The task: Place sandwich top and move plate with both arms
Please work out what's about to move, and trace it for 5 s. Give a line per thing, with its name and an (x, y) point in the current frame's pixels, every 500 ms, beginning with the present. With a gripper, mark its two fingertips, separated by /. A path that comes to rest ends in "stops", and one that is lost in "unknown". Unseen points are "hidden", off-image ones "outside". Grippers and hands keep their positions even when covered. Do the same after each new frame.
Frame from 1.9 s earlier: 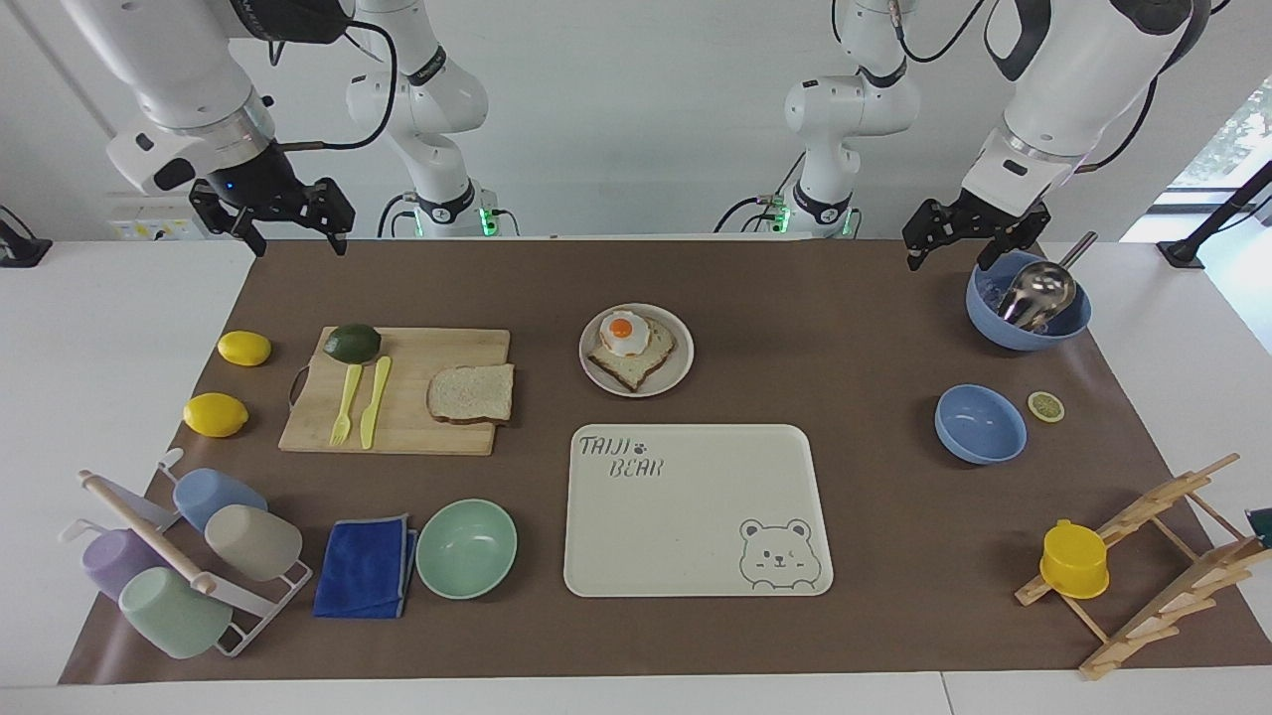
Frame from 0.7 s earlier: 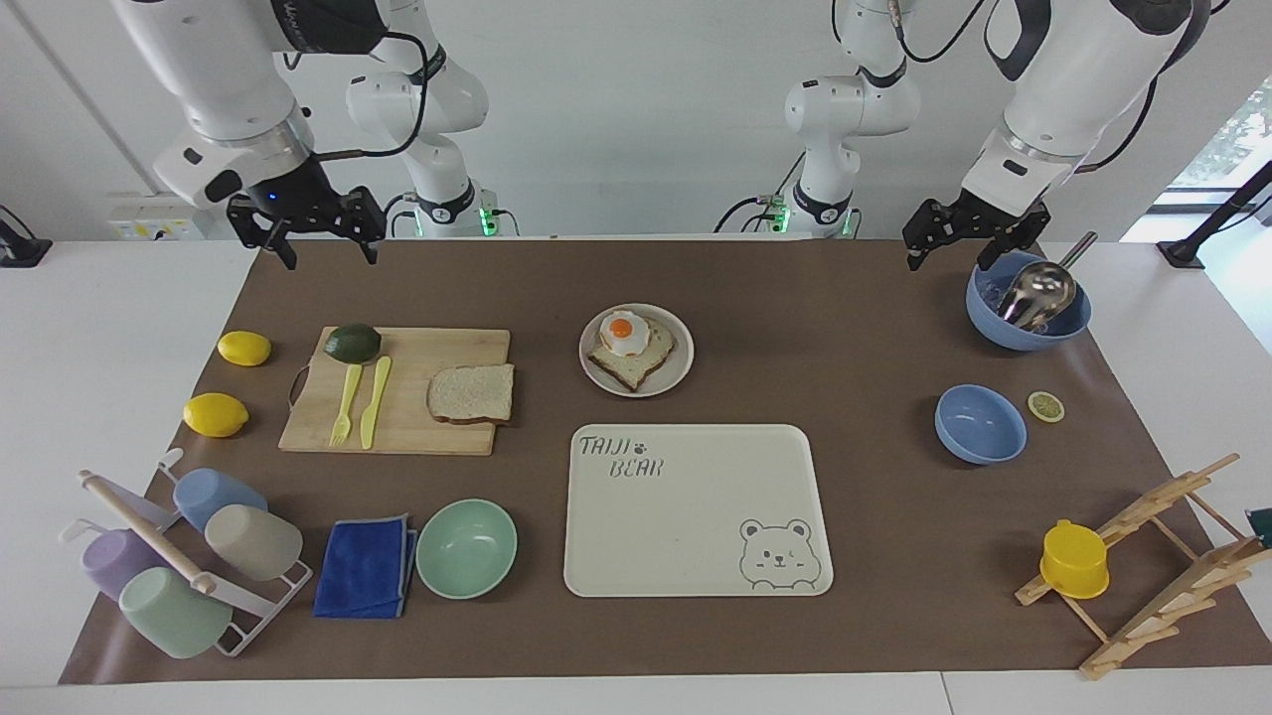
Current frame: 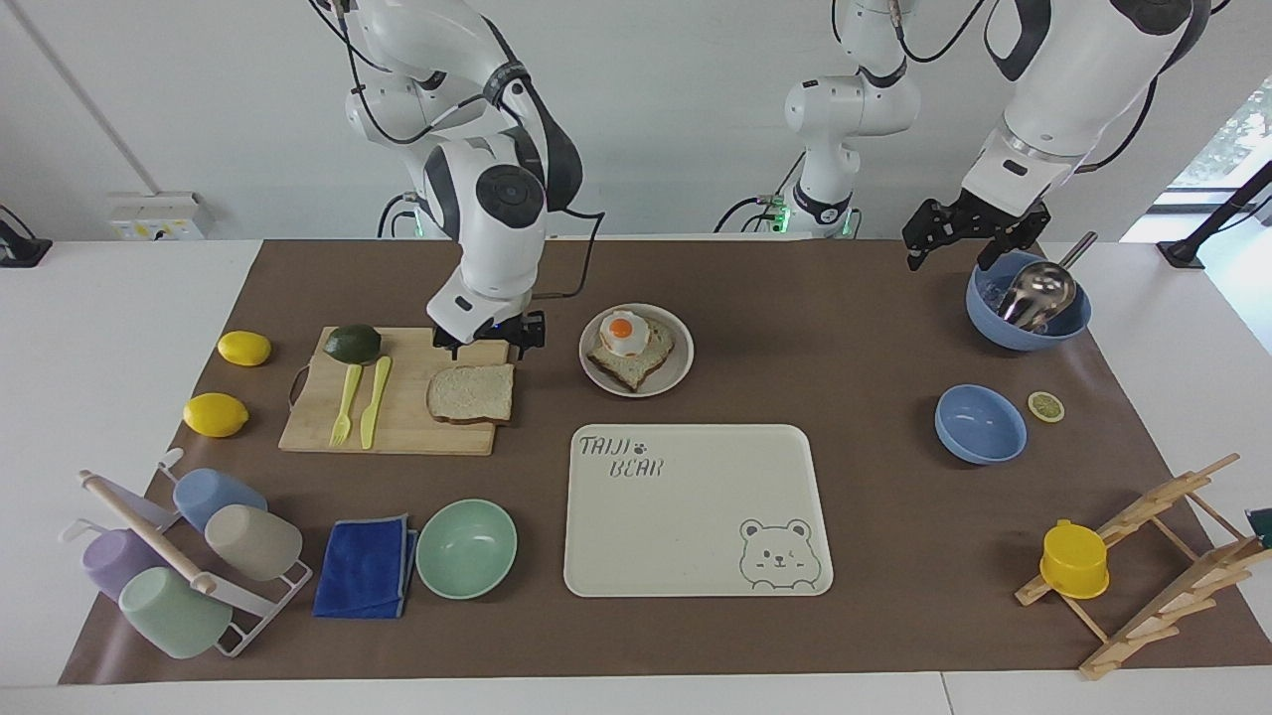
plain bread slice: (471, 393) (471, 393) (469, 393) (469, 393) (468, 393) (484, 386) (540, 362) (608, 345) (621, 347) (626, 344) (630, 340)
robot's right gripper: (457, 356)/(516, 356) (488, 382)/(541, 384) (480, 385)/(527, 387) (478, 385)/(524, 386) (474, 386)/(511, 387) (496, 380)/(504, 380) (559, 337)/(565, 337) (622, 322)/(627, 321) (639, 327)/(644, 326) (643, 323)/(648, 322) (638, 318)/(667, 313)

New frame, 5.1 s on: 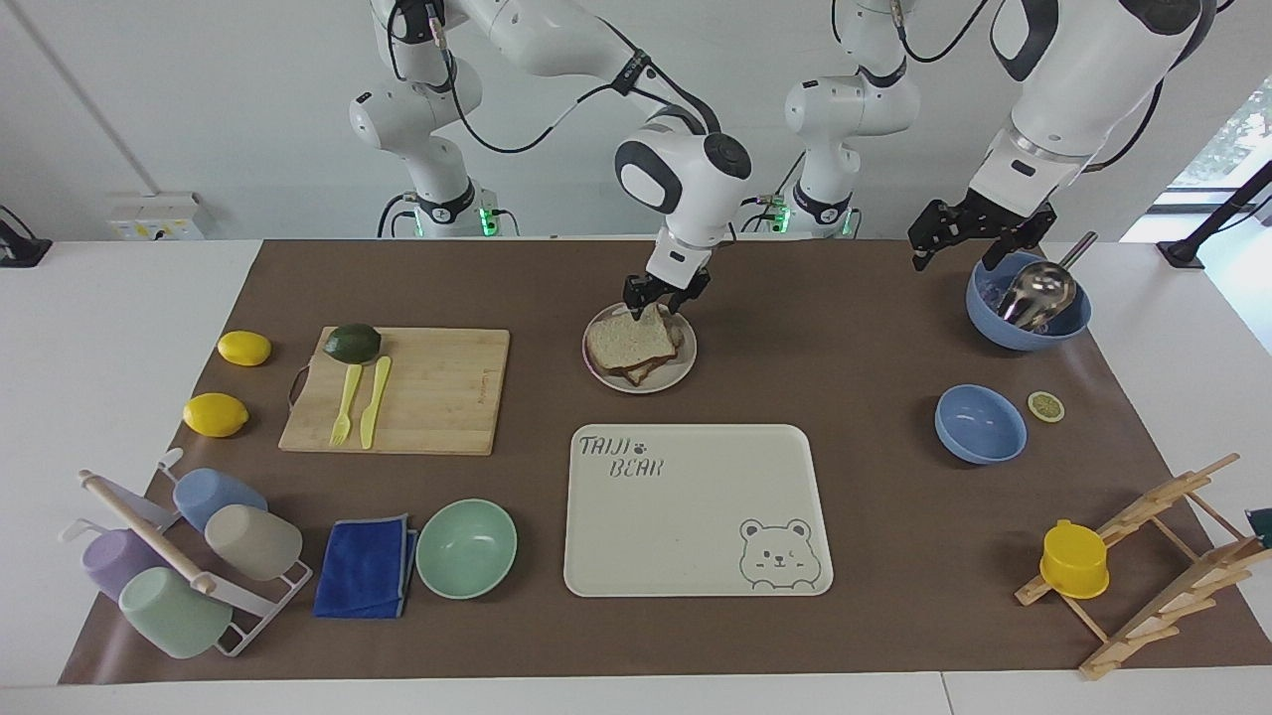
robot's left gripper: (923, 265)/(988, 263) (914, 269)/(979, 267) (839, 295)/(901, 296) (759, 331)/(813, 334) (723, 349)/(774, 352) (702, 338)/(751, 345) (691, 350)/(733, 353) (689, 350)/(728, 349) (685, 346)/(718, 345) (688, 346)/(704, 346) (688, 347)/(692, 347)
robot's right gripper: (636, 318)/(669, 312) (560, 318)/(615, 315) (416, 288)/(482, 290) (314, 258)/(383, 262) (309, 256)/(380, 259) (303, 253)/(376, 255) (300, 252)/(372, 254) (290, 254)/(361, 255) (286, 254)/(357, 255) (274, 253)/(345, 256) (275, 253)/(346, 256)

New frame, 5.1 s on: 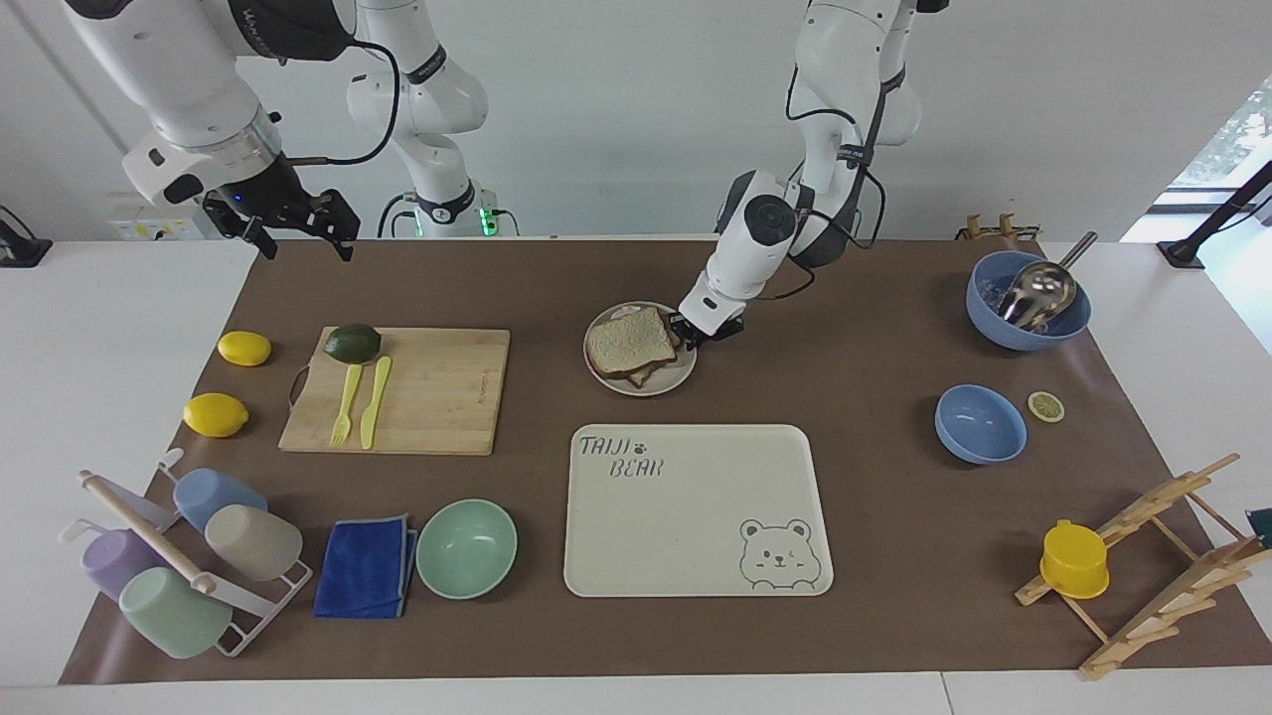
plain bread slice: (632, 342) (636, 350) (644, 359) (667, 380) (689, 454) (678, 489) stops
round white plate: (640, 350) (646, 354) (656, 363) (680, 380) (701, 454) (688, 489) stops
bread slice with fried egg: (638, 350) (642, 356) (652, 365) (675, 384) (696, 454) (684, 489) stops
robot's left gripper: (688, 347)/(691, 347) (696, 349)/(699, 349) (709, 354)/(711, 354) (739, 370)/(742, 370) (762, 438)/(764, 438) (747, 470)/(749, 469) (745, 473)/(747, 473) (746, 476)/(765, 474) (836, 434)/(886, 428) (904, 340)/(964, 334) (920, 273)/(982, 267)

